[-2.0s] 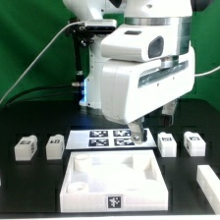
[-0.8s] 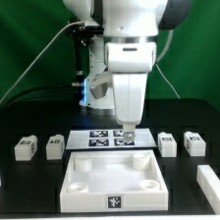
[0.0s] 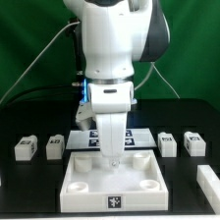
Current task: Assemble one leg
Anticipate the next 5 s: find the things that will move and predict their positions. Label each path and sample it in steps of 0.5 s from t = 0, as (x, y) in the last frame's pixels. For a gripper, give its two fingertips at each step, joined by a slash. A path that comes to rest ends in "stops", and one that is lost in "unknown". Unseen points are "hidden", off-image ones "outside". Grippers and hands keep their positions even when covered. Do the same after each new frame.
white square tabletop: (114, 181) (113, 181) (109, 181) (109, 181) (125, 186) (153, 192) (159, 195) stops
gripper: (114, 166)/(113, 150) (115, 166)/(116, 153) (115, 160)/(116, 158) (115, 160)/(116, 158) (127, 163)/(126, 161) (152, 169)/(152, 167) (154, 173)/(154, 171) (155, 178)/(152, 167) (156, 182)/(151, 164) (156, 181)/(151, 164) (174, 151)/(183, 137)

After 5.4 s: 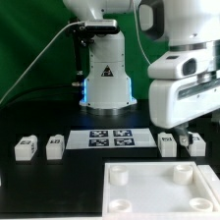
white table leg with tags: (195, 144) (195, 144) (195, 144) (195, 144) (195, 144) (195, 144) (198, 143) (200, 143) (197, 128) (193, 103) (185, 96)
gripper: (190, 144)/(213, 133) (196, 139)/outside (195, 137)/outside (188, 140)/(218, 138) (192, 142)/outside (188, 146)/(217, 145) (189, 147)/(214, 145) (195, 146)/(208, 145) (195, 146)/(208, 145) (191, 113)/(206, 111) (186, 102)/(202, 101)

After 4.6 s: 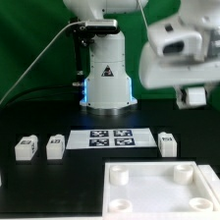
white table leg with tags: (192, 98) (183, 95) (178, 99) (173, 102) (187, 127) (202, 152) (203, 171) (204, 176) (204, 179) stops
gripper: (185, 99)/(200, 97) (183, 99)/(199, 97) (171, 85)/(190, 82) (164, 95)/(183, 94) (189, 120)/(211, 116) (200, 151)/outside (191, 165)/(212, 161) (192, 173)/(213, 169) (192, 174)/(213, 172) (183, 174)/outside (179, 175)/outside

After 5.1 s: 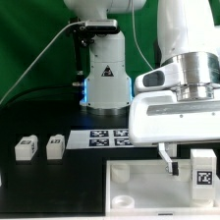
white square tabletop: (161, 192) (161, 192) (161, 192) (161, 192) (155, 192) (154, 192) (156, 193) (159, 194) (161, 195) stops
white table leg with tags: (203, 178) (203, 178) (203, 178) (203, 178) (193, 178) (192, 179) (196, 180) (200, 182) (203, 183) stops
gripper: (179, 175)/outside (182, 164)/outside (171, 165)/(218, 161) (167, 168)/(215, 164) (180, 166)/(203, 167) (183, 165)/(202, 170) (200, 167)/(204, 175) (204, 166)/(204, 179) (195, 157)/(215, 174) (182, 165)/outside (185, 173)/outside

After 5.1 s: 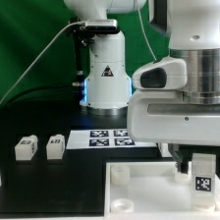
gripper: (190, 173)/outside (193, 172)/(212, 179) (197, 169)/(203, 178) (199, 166)/outside (188, 170)/outside (187, 171)/outside (199, 169)/outside (196, 168)/(215, 174) (193, 168)/(205, 176) (184, 168)/outside (177, 175)/outside

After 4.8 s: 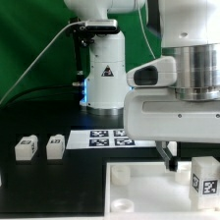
gripper: (179, 170)/outside (179, 177)/outside (191, 175)/(213, 176) (194, 173)/(212, 180) (206, 172)/(210, 180) (208, 170)/(210, 183) (200, 167)/outside (184, 173)/outside (184, 180)/(213, 182) (189, 178)/(208, 183) (200, 175)/(201, 184)

